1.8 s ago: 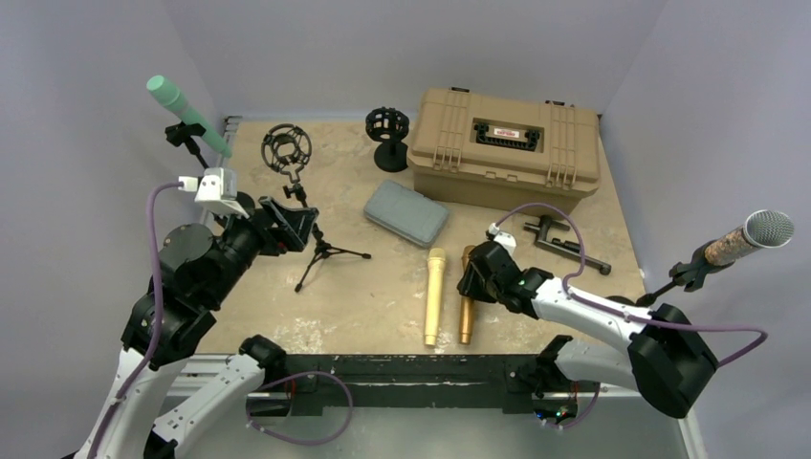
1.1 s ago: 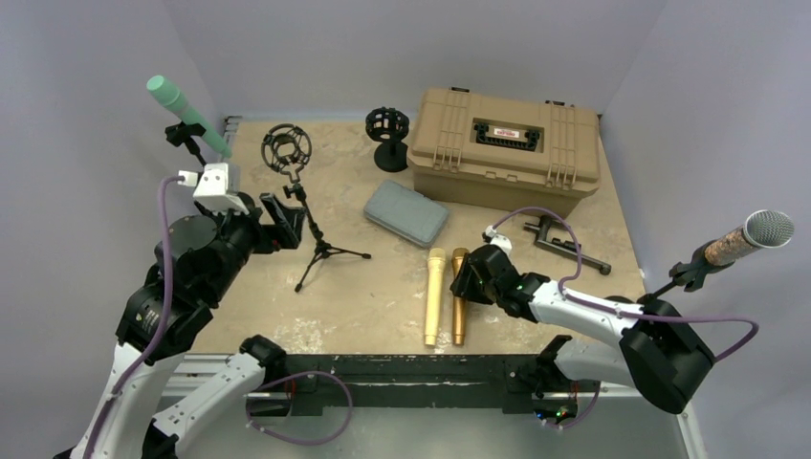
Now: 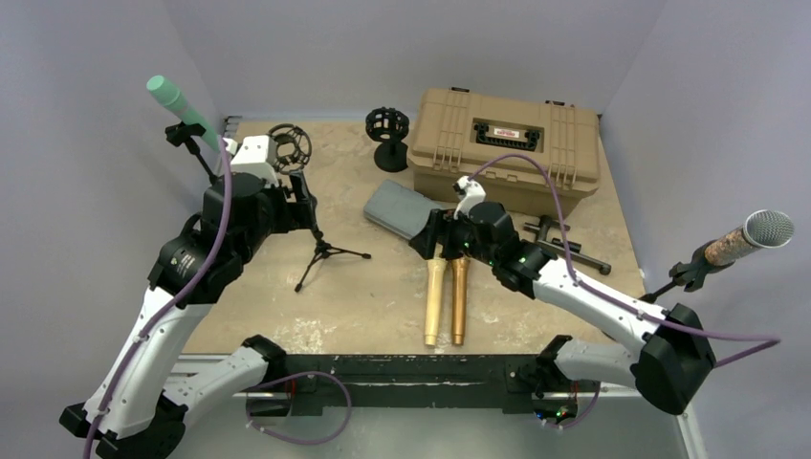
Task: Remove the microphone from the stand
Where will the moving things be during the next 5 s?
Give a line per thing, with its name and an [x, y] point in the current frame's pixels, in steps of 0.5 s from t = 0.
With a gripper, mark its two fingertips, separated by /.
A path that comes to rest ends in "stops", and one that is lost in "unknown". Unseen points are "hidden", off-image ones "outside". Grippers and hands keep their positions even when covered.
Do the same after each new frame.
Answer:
black tripod stand with shock mount: [308, 207] [308, 207] [308, 207] [308, 207] [312, 207] [323, 202] [331, 194] [339, 194] stops
robot's left gripper: [273, 200]/[314, 199] [266, 212]/[305, 210] [258, 218]/[297, 217] [259, 222]/[298, 222] [260, 224]/[298, 223] [263, 222]/[301, 221] stops
robot's right gripper: [410, 243]/[434, 239] [325, 245]/[337, 243] [312, 241]/[321, 245] [309, 237]/[316, 240] [314, 238]/[316, 238] [330, 237]/[334, 237] [343, 223]/[349, 222] [349, 234]/[362, 229] [348, 234]/[361, 233] [344, 232]/[353, 234] [345, 226]/[347, 226]

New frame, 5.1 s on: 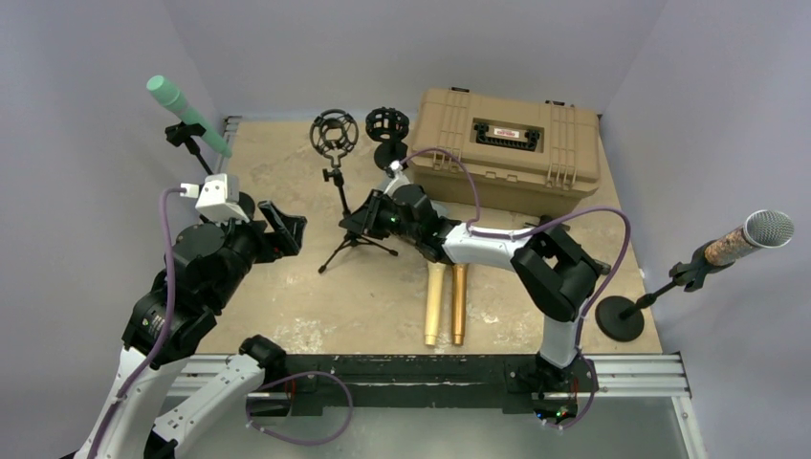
robot's left gripper: [268, 221]/[304, 217] [268, 221]/[304, 217] [270, 221]/[306, 217] [283, 209]/[323, 206] [303, 180]/[336, 177] [317, 172]/[332, 171] [322, 174]/[332, 174] [306, 190]/[333, 189] [293, 172]/[328, 174] [293, 183]/[328, 185] [288, 183]/[323, 183]
robot's right gripper: [343, 224]/[347, 224] [338, 219]/[344, 218] [340, 222]/[348, 219] [347, 220]/[366, 215] [343, 224]/[357, 222] [342, 226]/[355, 224] [342, 228]/[355, 226] [337, 225]/[345, 225] [336, 225]/[345, 227] [335, 220]/[341, 220] [329, 227]/[349, 223]

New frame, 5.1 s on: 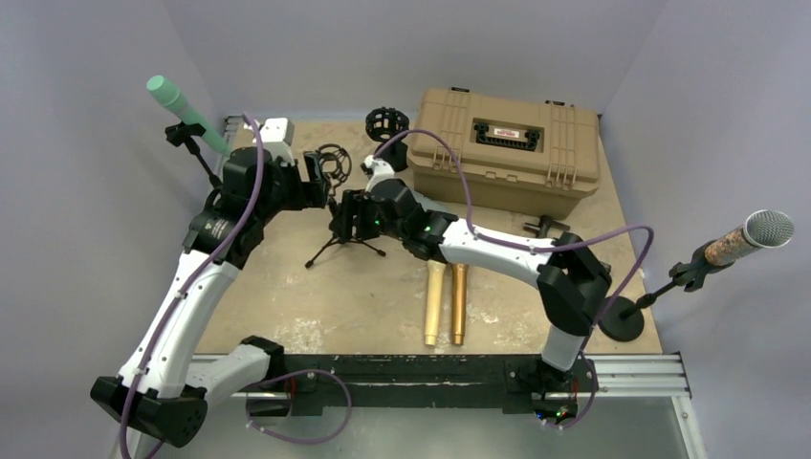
black tripod stand with shock mount: [337, 205] [337, 205] [337, 205] [338, 205] [333, 201] [318, 181] [325, 142] [327, 134] stops
robot's left gripper: [294, 183]/[328, 183] [300, 190]/[336, 190] [312, 224]/[344, 221] [319, 215]/[347, 210] [320, 199]/[333, 196] [306, 174]/[320, 171] [313, 127]/[325, 123] [303, 129]/[334, 120] [248, 141]/[290, 129] [171, 152]/[212, 124] [162, 125]/[201, 99]
robot's right gripper: [332, 225]/[352, 221] [356, 237]/[375, 231] [374, 247]/[393, 237] [398, 242]/[418, 232] [404, 246]/[426, 235] [407, 241]/[429, 230] [416, 231]/[439, 222] stops

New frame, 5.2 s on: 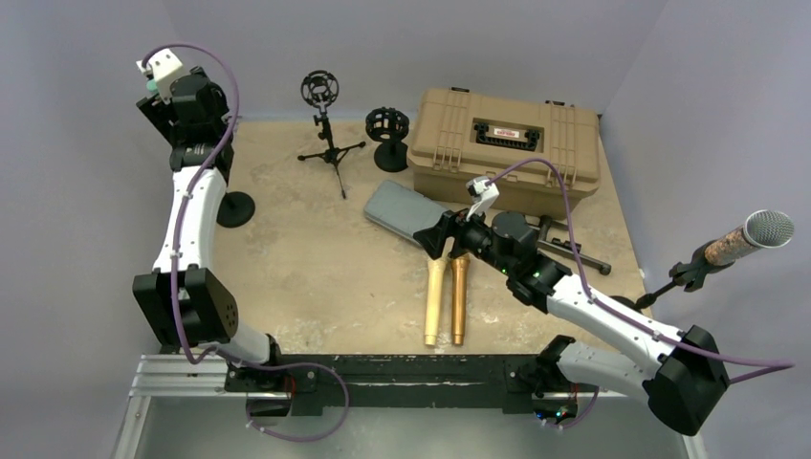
mint green microphone: [188, 115] [215, 131] [274, 164] [333, 195] [344, 199] [356, 203] [363, 205] [362, 203] [362, 202] [362, 198] [373, 197]
black round-base stand with clip: [213, 179] [236, 192] [286, 221] [331, 247] [343, 248] [354, 248] [361, 248] [361, 247] [360, 246] [360, 244] [369, 252]
robot's left gripper: [165, 119]/[197, 99] [173, 123]/[189, 113] [240, 149]/[257, 144] [323, 181]/[341, 182] [346, 181]/[364, 181] [343, 183]/[376, 179] [317, 195]/[361, 198] [292, 217]/[334, 233] [304, 231]/[345, 238] [303, 229]/[338, 236] [318, 206]/[350, 222]
robot's right gripper: [415, 233]/[437, 224] [418, 230]/[441, 221] [418, 231]/[441, 222] [417, 230]/[440, 221] [415, 231]/[438, 221] [403, 243]/[423, 228] [380, 227]/[401, 204] [357, 206]/[380, 182] [345, 199]/[363, 186] [352, 192]/[360, 183] [367, 200]/[368, 188]

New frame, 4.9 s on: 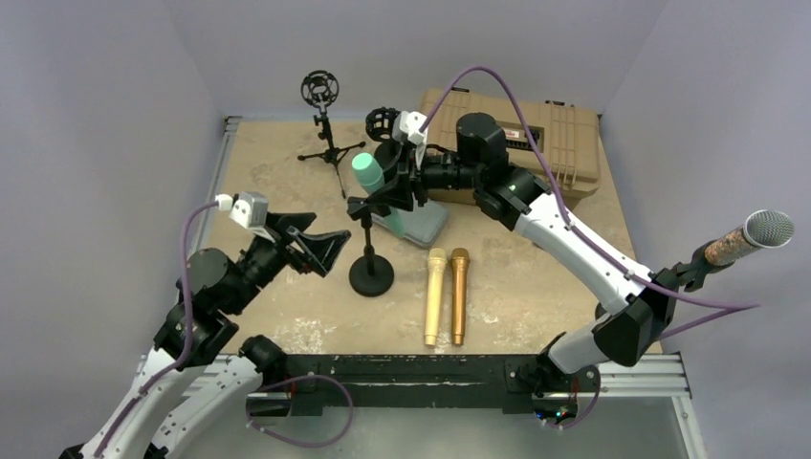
mint green microphone: [378, 194] [372, 196] [370, 195] [370, 193] [369, 194] [367, 197] [367, 198] [369, 198] [370, 199] [391, 178] [413, 157]
robot's left gripper: [316, 213]/[349, 229] [342, 215]/[365, 240] [353, 217]/[370, 242] [358, 215]/[371, 232] [346, 200]/[364, 222] [350, 205]/[361, 221] [351, 209]/[360, 221] stops
robot's right gripper: [370, 196]/[372, 184] [362, 203]/[361, 191] [364, 200]/[363, 187] [363, 199]/[363, 186] [361, 202]/[361, 189] [362, 202]/[361, 189] [362, 203]/[361, 190] [361, 204]/[361, 191] [361, 203]/[361, 190] [363, 205]/[363, 192] [401, 158]/[409, 145]

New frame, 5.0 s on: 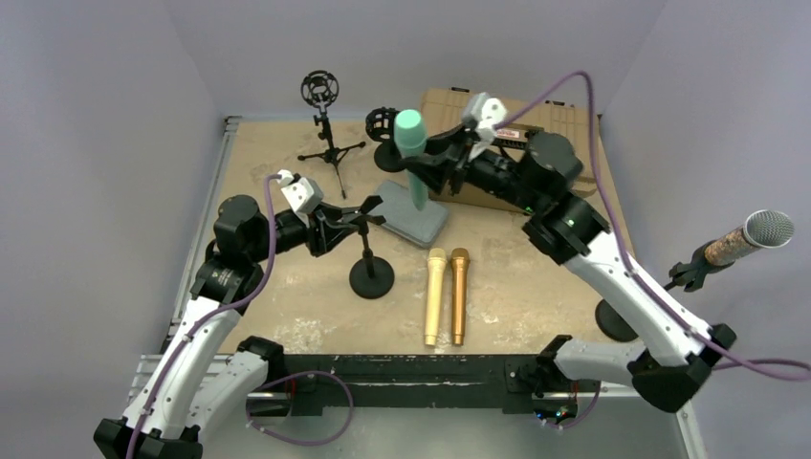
mint green microphone: [413, 157] [463, 230] [475, 282] [481, 306] [479, 301] [482, 298] [487, 299] [496, 300] [509, 303] [522, 305] [529, 308]
robot's left gripper: [350, 214]/[357, 224] [346, 212]/[357, 227] [337, 208]/[359, 236] [327, 205]/[352, 231] [319, 203]/[347, 227] [314, 202]/[343, 225] [304, 200]/[337, 226] [297, 199]/[333, 223] stops
robot's right gripper: [403, 157]/[411, 144] [455, 213]/[466, 209] [471, 268]/[483, 268] [477, 291]/[489, 293] [475, 280]/[486, 282] [469, 274]/[492, 277] [457, 246]/[486, 249] [370, 221]/[390, 214] [348, 209]/[368, 208] [346, 208]/[359, 208] [347, 211]/[357, 212]

